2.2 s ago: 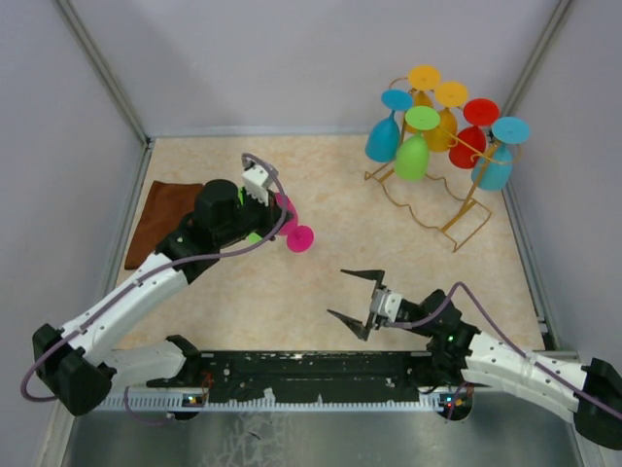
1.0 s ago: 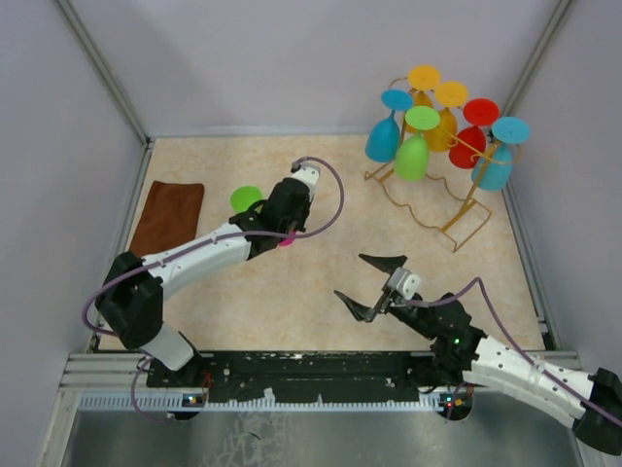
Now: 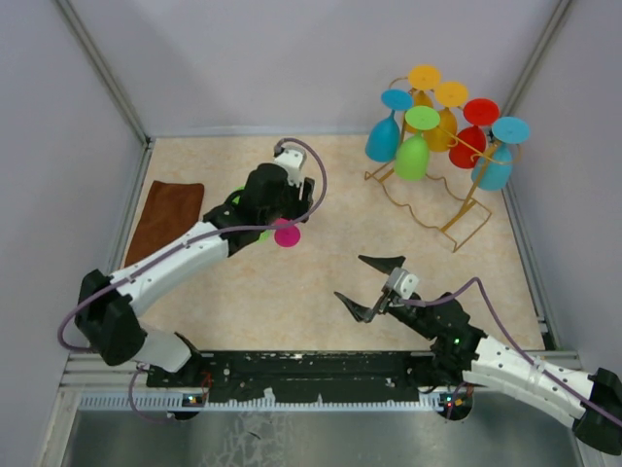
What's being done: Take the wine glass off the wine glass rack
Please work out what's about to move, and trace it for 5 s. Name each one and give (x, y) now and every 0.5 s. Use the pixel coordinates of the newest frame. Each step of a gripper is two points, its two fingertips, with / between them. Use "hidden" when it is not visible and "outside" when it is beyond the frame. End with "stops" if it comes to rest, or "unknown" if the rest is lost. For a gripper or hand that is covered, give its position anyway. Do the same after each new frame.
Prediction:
robot's left gripper: (287, 193)/(311, 201) (237, 205)/(270, 214) (211, 243)/(245, 248) (192, 251)/(226, 250) (185, 254)/(219, 250) stops
robot's right gripper: (335, 290)/(358, 256) (337, 276)/(364, 245) (343, 223)/(380, 197) (380, 157)/(423, 149) (432, 104)/(461, 116) (424, 108)/(445, 121) (426, 109)/(444, 119) (424, 111)/(435, 117) (425, 112)/(432, 117) (428, 112)/(432, 116) (425, 116)/(427, 118)

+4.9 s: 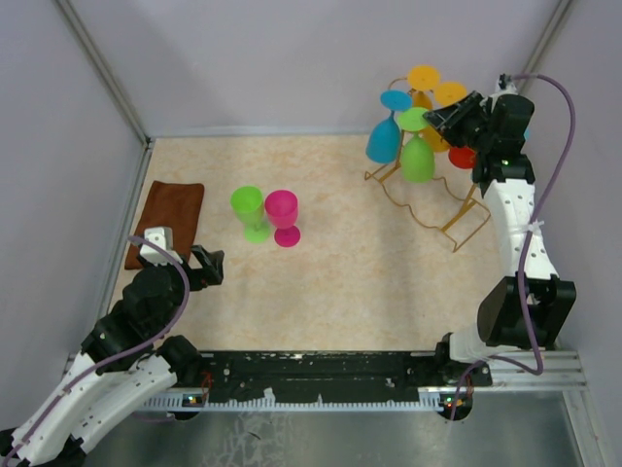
green wine glass: (416, 147) (416, 143) (415, 138) (414, 134) (413, 140) (407, 157) (385, 191) (361, 228) (337, 266) (320, 279) (313, 280)
robot's left gripper: (187, 255)/(221, 251) (187, 255)/(221, 251) (187, 255)/(221, 251) (187, 255)/(221, 251) (187, 255)/(221, 251) (187, 255)/(221, 251) (188, 255)/(222, 251) (237, 244)/(258, 255) (292, 267)/(299, 281) (306, 277)/(311, 286) (310, 285)/(310, 286)
robot's right gripper: (425, 115)/(428, 118) (425, 116)/(425, 116) (425, 110)/(425, 110) (423, 112)/(423, 113) (422, 118)/(422, 119) (417, 137)/(417, 138) (382, 217)/(382, 217) (364, 260)/(365, 260) (341, 274)/(341, 274) (322, 279)/(323, 279) (318, 276)/(318, 276)

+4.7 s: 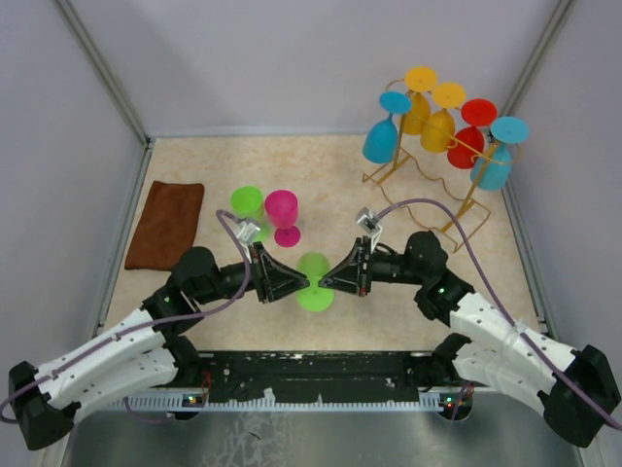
green wine glass: (314, 282) (312, 279) (309, 276) (306, 272) (308, 280) (311, 292) (311, 303) (309, 309) (308, 311) (307, 310) (305, 306)
robot's left gripper: (307, 279)/(309, 282) (309, 286)/(309, 286) (304, 282)/(304, 282) (301, 280)/(301, 280) (295, 277)/(300, 287) (277, 266)/(290, 279) (281, 264)/(302, 273) (292, 272)/(307, 285) (305, 287)/(308, 291) (305, 290)/(305, 290) (302, 284)/(302, 284)
robot's right gripper: (319, 281)/(319, 280) (317, 279)/(318, 276) (312, 307)/(313, 301) (303, 297)/(306, 286) (304, 296)/(304, 295) (325, 326)/(325, 325) (329, 344)/(329, 343) (330, 348)/(329, 347) (331, 349)/(330, 348) (330, 345)/(330, 344) (331, 340)/(329, 334)

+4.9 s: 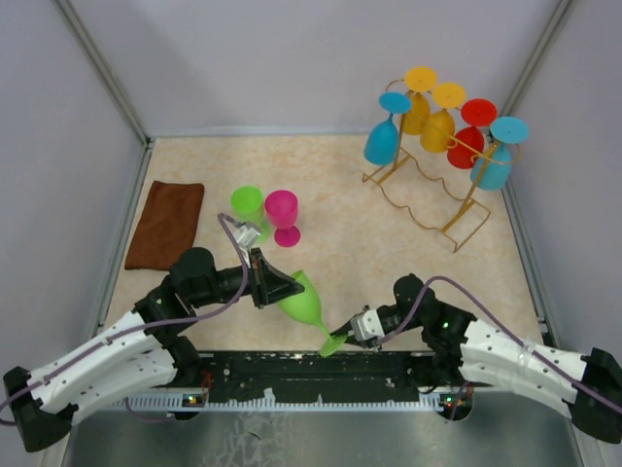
green wine glass: (306, 307) (294, 297) (277, 282) (260, 260) (255, 249) (254, 248) (250, 245) stops
robot's left gripper: (302, 285)/(302, 285) (294, 281)/(294, 281) (280, 274)/(280, 274) (259, 238)/(259, 238) (265, 235)/(265, 235) (263, 237)/(264, 237) (257, 232)/(260, 232) (260, 230)/(260, 230) (248, 229)/(268, 230) (216, 216)/(251, 217) (180, 230)/(213, 225)
robot's right gripper: (330, 340)/(329, 336) (333, 343)/(327, 319) (331, 335)/(328, 303) (333, 311)/(344, 272) (340, 288)/(362, 253) (343, 282)/(368, 249) (342, 283)/(367, 249) (342, 283)/(366, 250) (342, 283)/(367, 250) (349, 268)/(379, 240) (350, 247)/(383, 225)

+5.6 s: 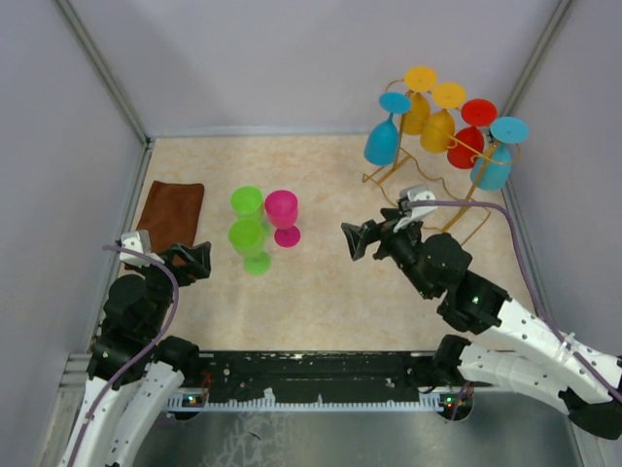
robot's right gripper: (344, 223)/(381, 208) (383, 143)/(422, 142) (402, 100)/(427, 108) (402, 96)/(419, 104) (400, 101)/(414, 107) (398, 100)/(409, 105) (400, 99)/(405, 102) (403, 97)/(406, 100) (402, 98)/(404, 101) stops

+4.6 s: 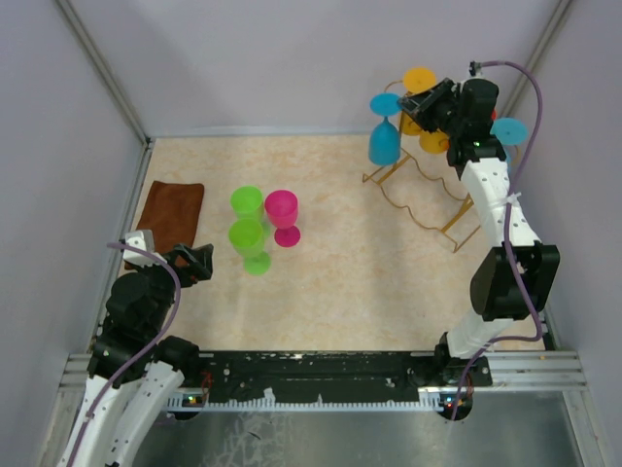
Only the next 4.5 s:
blue wine glass: (385, 132) (389, 129) (391, 123) (381, 138) (365, 198) (349, 249) (333, 277) (326, 281) (325, 281) (324, 276)
robot's left gripper: (177, 251)/(209, 244) (177, 251)/(209, 244) (177, 251)/(209, 244) (177, 251)/(209, 244) (179, 250)/(210, 245) (215, 244)/(238, 251) (266, 250)/(271, 262) (308, 275)/(314, 284) (322, 289)/(322, 289) (321, 286)/(321, 286)
robot's right gripper: (399, 101)/(401, 103) (400, 101)/(401, 101) (401, 96)/(401, 96) (392, 114)/(393, 114) (374, 187)/(374, 187) (361, 255)/(361, 254) (343, 281)/(343, 280) (332, 282)/(332, 281) (332, 278)/(332, 277) (336, 290)/(337, 285)

